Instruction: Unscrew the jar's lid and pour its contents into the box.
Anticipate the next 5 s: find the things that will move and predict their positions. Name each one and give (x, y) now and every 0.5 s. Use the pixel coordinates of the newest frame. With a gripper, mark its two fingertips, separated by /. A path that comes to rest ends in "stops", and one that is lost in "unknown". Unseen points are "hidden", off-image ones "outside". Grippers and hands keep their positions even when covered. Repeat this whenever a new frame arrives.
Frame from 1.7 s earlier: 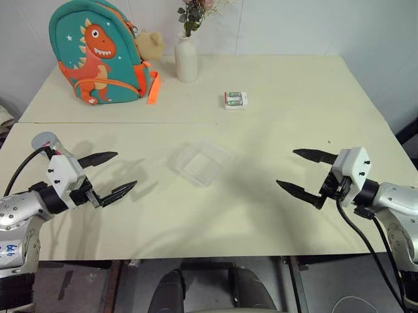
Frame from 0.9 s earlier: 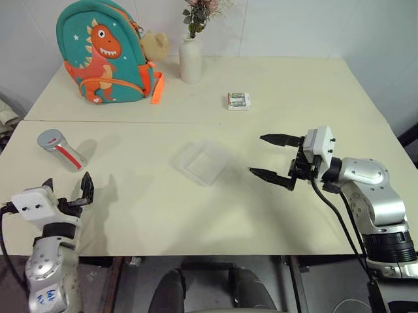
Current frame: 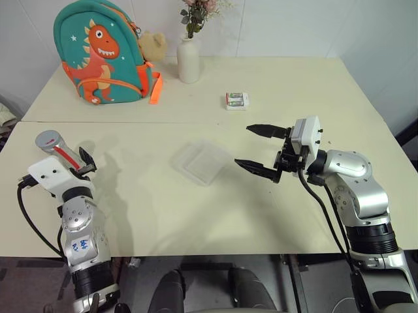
silver jar with red stripe: (63, 152) (63, 152) (65, 148) (115, 147) (192, 157) (208, 162) (212, 168) (216, 175) (215, 172) (204, 155) (208, 156)
grey lid with red mark: (48, 140) (48, 140) (53, 135) (108, 134) (190, 143) (208, 147) (212, 154) (217, 161) (215, 158) (204, 141) (208, 140)
left gripper: (49, 155)/(80, 147) (46, 147)/(75, 138) (50, 140)/(75, 132) (109, 139)/(125, 140) (195, 145)/(204, 161) (211, 150)/(218, 170) (215, 155)/(222, 178) (220, 160)/(227, 185) (218, 157)/(226, 182) (208, 143)/(216, 164) (211, 143)/(220, 164)
right gripper: (246, 127)/(234, 160) (247, 128)/(234, 160) (248, 131)/(235, 162) (248, 132)/(233, 164) (233, 129)/(217, 160) (213, 128)/(199, 160) (213, 137)/(207, 170) (213, 145)/(215, 180) (212, 143)/(212, 179) (208, 125)/(195, 160) (201, 118)/(190, 151)

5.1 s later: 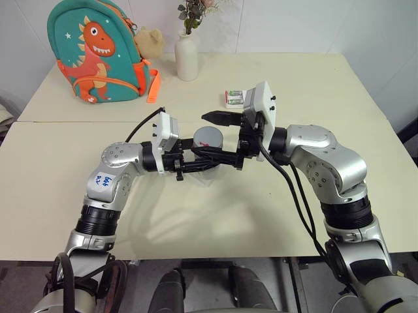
right gripper: (201, 117)/(191, 149) (242, 120)/(235, 152) (219, 118)/(210, 150) (195, 116)/(185, 148) (232, 111)/(221, 140) (218, 115)/(209, 146) (217, 115)/(209, 146) (224, 114)/(215, 144) (231, 113)/(221, 142) (212, 119)/(205, 149) (199, 122)/(193, 149)

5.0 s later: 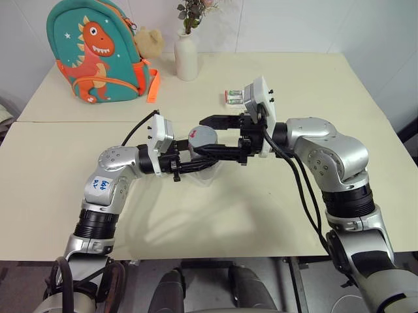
silver jar with red stripe: (204, 155) (204, 155) (198, 152) (192, 150) (169, 147) (154, 135) (162, 115) (192, 112) (189, 107) (150, 120) (123, 128)
grey lid with red mark: (202, 138) (211, 82) (241, 119) (271, 156) (286, 172) stops
small brown pellet: hidden hidden hidden hidden hidden hidden hidden (206, 154) (209, 175) stops
left gripper: (208, 142)/(219, 160) (209, 142)/(219, 160) (202, 140)/(213, 158) (195, 138)/(206, 155) (173, 136)/(184, 152) (158, 123)/(172, 140) (165, 114)/(174, 102) (199, 119)/(210, 113) (197, 113)/(208, 108) (147, 118)/(164, 117) (113, 121)/(136, 124)
right gripper: (199, 122)/(193, 149) (208, 73)/(198, 88) (243, 106)/(229, 120) (278, 138)/(260, 151) (271, 132)/(257, 156) (253, 122)/(243, 154) (256, 123)/(244, 151) (253, 120)/(238, 143) (255, 119)/(240, 141) (256, 126)/(243, 150) (257, 130)/(245, 155)

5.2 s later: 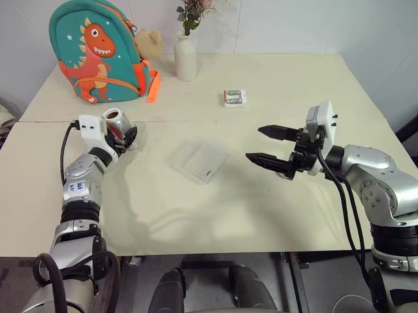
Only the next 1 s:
left gripper: (109, 120)/(136, 127) (104, 138)/(130, 146) (127, 146)/(145, 177)
right gripper: (257, 129)/(245, 154) (255, 131)/(244, 156) (263, 142)/(254, 175)

